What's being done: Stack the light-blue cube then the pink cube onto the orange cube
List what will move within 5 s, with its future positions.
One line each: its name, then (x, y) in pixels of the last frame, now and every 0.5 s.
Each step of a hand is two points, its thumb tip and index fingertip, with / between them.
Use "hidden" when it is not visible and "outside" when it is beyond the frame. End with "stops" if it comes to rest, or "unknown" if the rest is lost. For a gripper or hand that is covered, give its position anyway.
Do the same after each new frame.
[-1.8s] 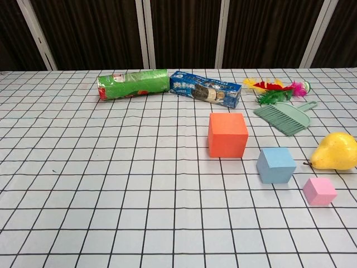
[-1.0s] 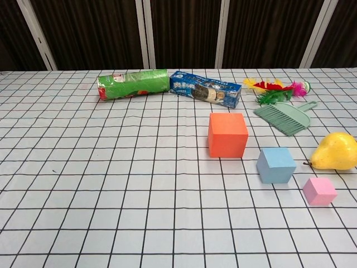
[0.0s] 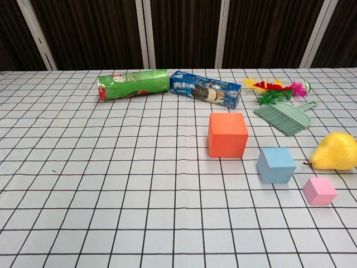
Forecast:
light-blue cube: (276, 165) (276, 165) (276, 165) (276, 165) (276, 165) (276, 165) (276, 165) (276, 165) (276, 166) (273, 166) (271, 154)
robot hand with orange fingertips: outside outside (338, 152)/(307, 120) (321, 166)/(289, 127) (311, 165)/(288, 124) (302, 171)/(283, 129) (291, 177)/(275, 135) (280, 176)/(268, 141) (282, 178)/(273, 147) (275, 177)/(270, 150) (272, 164)/(269, 138)

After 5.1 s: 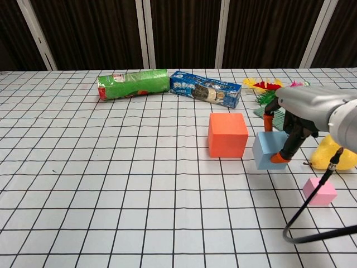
light-blue cube: (271, 150) (255, 125) (245, 106) (233, 99) (227, 99) (223, 100) (227, 102) (231, 105) (231, 108) (230, 111) (230, 113)
robot hand with orange fingertips: (272, 160)/(269, 133) (255, 135)/(251, 107) (245, 116)/(239, 89) (232, 107)/(227, 80) (226, 106)/(222, 81) (221, 106)/(218, 83) (226, 107)/(222, 85) (230, 110)/(226, 88) (229, 113)/(226, 92) (229, 115)/(225, 95) (228, 117)/(225, 97)

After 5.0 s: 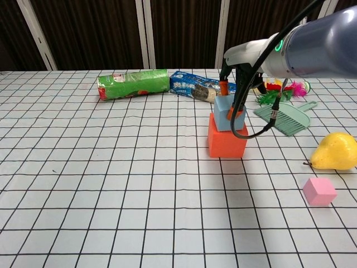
robot hand with orange fingertips: (228, 117)/(225, 97) (229, 118)/(225, 98) (240, 121)/(226, 91) (261, 118)/(237, 82) (303, 122)/(275, 84) (338, 137)/(310, 100) (354, 157)/(329, 120) (356, 178)/(336, 140) (355, 193)/(335, 153) (344, 200)/(322, 161) (327, 200)/(310, 165)

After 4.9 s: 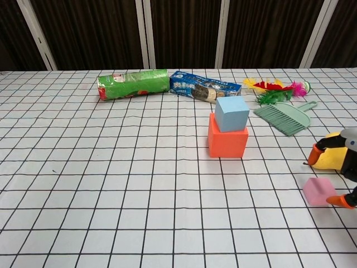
pink cube: (320, 192) (320, 192) (320, 192) (319, 192) (317, 186) (311, 160) (303, 121) (298, 95) (286, 84) (258, 90) (237, 88)
robot hand with orange fingertips: (327, 200)/(311, 164) (324, 199)/(309, 167) (325, 196)/(315, 173) (320, 196)/(314, 177) (316, 190)/(311, 173) (310, 164)/(305, 146) (302, 124)/(296, 108) (295, 96)/(289, 84) (282, 84)/(277, 73) (254, 90)/(249, 78) (232, 87)/(229, 76)

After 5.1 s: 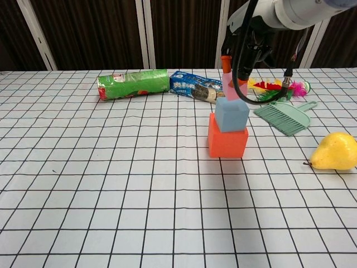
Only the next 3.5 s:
pink cube: (235, 86) (233, 93) (233, 95) (230, 95) (232, 96) stops
robot hand with orange fingertips: (230, 85)/(227, 74) (228, 92)/(226, 82) (228, 94)/(225, 84) (226, 93)/(224, 83) (230, 100)/(221, 84) (237, 104)/(218, 71) (308, 99)/(271, 51) outside

